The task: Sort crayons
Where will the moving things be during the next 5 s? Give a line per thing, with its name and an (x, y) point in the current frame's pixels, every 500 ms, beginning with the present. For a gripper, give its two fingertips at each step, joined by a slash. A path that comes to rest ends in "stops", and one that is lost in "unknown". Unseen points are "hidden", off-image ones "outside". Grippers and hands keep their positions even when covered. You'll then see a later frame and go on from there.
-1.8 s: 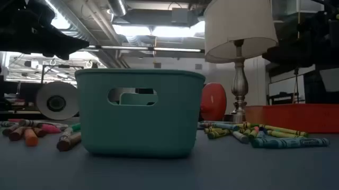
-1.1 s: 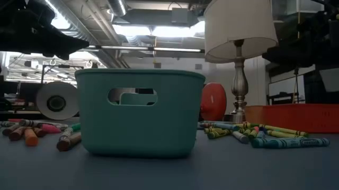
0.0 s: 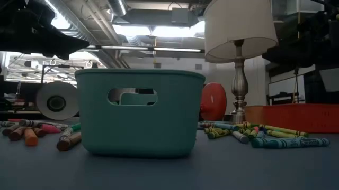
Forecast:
robot's right gripper: (267, 53)/(262, 57) (269, 26)/(264, 33) (251, 27)/(248, 34) (228, 75)/(229, 77) (221, 103)/(223, 101) (221, 115)/(222, 109) (225, 120)/(227, 116) (229, 123)/(232, 119) (229, 125)/(232, 122) (229, 126)/(232, 124) (232, 128)/(234, 127)

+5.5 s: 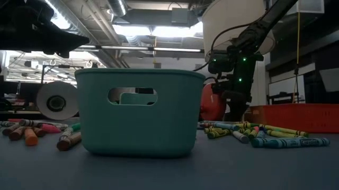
blue crayon: (228, 124) (227, 122) (231, 111) (250, 93) (272, 85) (282, 94) hidden hidden hidden hidden hidden
robot's left gripper: (89, 41)/(89, 41) (89, 41)/(89, 41) (89, 41)/(89, 41) (89, 41)/(89, 41) (89, 41)/(89, 41) (89, 41)/(89, 41) (89, 41)/(89, 41) (92, 45)/(90, 42) (101, 54)/(99, 50) (109, 61)/(108, 57) (100, 93)/(102, 90)
robot's right gripper: (233, 128)/(233, 127) (232, 126)/(232, 125) (228, 111)/(228, 111) (257, 95)/(257, 96) (276, 85)/(275, 84) (289, 97)/(288, 96) (284, 98)/(283, 96) (284, 99)/(282, 96) stops

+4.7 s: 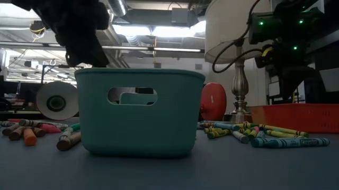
brown crayon: (17, 134) (17, 134) (17, 134) (15, 133) (7, 133) (10, 133) (12, 133) (12, 133) (8, 133) (4, 133) (0, 134)
gray crayon: (42, 125) (42, 125) (42, 125) (42, 125) (42, 125) (43, 125) (43, 125) (41, 125) (35, 125) (29, 124) (24, 124)
robot's left gripper: (106, 70)/(107, 66) (96, 107)/(98, 105) (90, 125)/(93, 124) (90, 124)/(93, 123) (87, 125)/(90, 123) (84, 127)/(87, 125) (79, 125)/(83, 122) (71, 119)/(75, 117) (69, 129)/(73, 128) (73, 129)/(77, 128) (76, 128)/(76, 128)

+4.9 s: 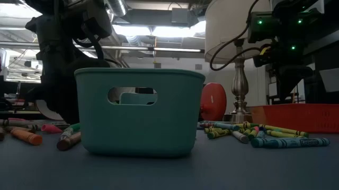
robot's left gripper: (76, 128)/(76, 128) (87, 123)/(88, 123) (132, 86)/(132, 86) (134, 81)/(134, 82) (122, 87)/(123, 87) stops
robot's right gripper: (280, 100)/(278, 97) (281, 100)/(279, 97) (282, 101)/(280, 99) (282, 101)/(280, 99) (285, 102)/(283, 100) (260, 84)/(259, 85) (229, 76)/(227, 78) (220, 106)/(219, 106) (216, 113)/(216, 112) (218, 122)/(217, 120) (217, 124)/(217, 123)

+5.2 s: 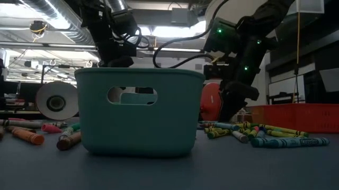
blue crayon: (213, 124) (215, 121) (232, 99) (266, 81) (287, 89) hidden hidden hidden hidden hidden hidden
robot's left gripper: (122, 87)/(124, 88) (122, 87)/(124, 88) (123, 87)/(124, 88) (126, 85)/(128, 86) (139, 78)/(141, 78) (137, 71)/(137, 69) (109, 55)/(107, 48) (61, 32)/(49, 20) (66, 31)/(55, 20) (71, 26)/(59, 13) (90, 42)/(82, 34)
robot's right gripper: (217, 124)/(217, 123) (219, 122)/(219, 121) (233, 97)/(233, 97) (268, 78)/(267, 78) (285, 93)/(285, 92) (276, 93)/(275, 91) stops

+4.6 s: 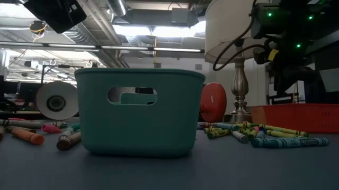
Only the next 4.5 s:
teal plastic basket: (140, 112) (140, 112) (140, 112) (140, 112) (140, 112) (152, 112) stops
gray crayon: (66, 134) (66, 134) (66, 134) (66, 134) (71, 135) (78, 130) (78, 102) (99, 72) hidden hidden
brown crayon: (70, 141) (70, 141) (70, 141) (70, 141) (80, 141) hidden hidden hidden hidden hidden
robot's left gripper: (71, 26)/(59, 13) (96, 44)/(89, 38) (80, 73)/(66, 70) (81, 121)/(66, 123) (73, 139)/(60, 140) (68, 136)/(67, 136) (69, 106)/(68, 105) (93, 69)/(93, 69) (111, 74)/(111, 74) (109, 80)/(109, 80)
robot's right gripper: (277, 94)/(275, 90) (277, 94)/(275, 90) (277, 94)/(274, 90) (272, 94)/(270, 90) (272, 94)/(270, 90) (274, 95)/(271, 92) (274, 96)/(272, 93) (264, 97)/(262, 95) (250, 93)/(249, 92) (245, 90)/(244, 89)

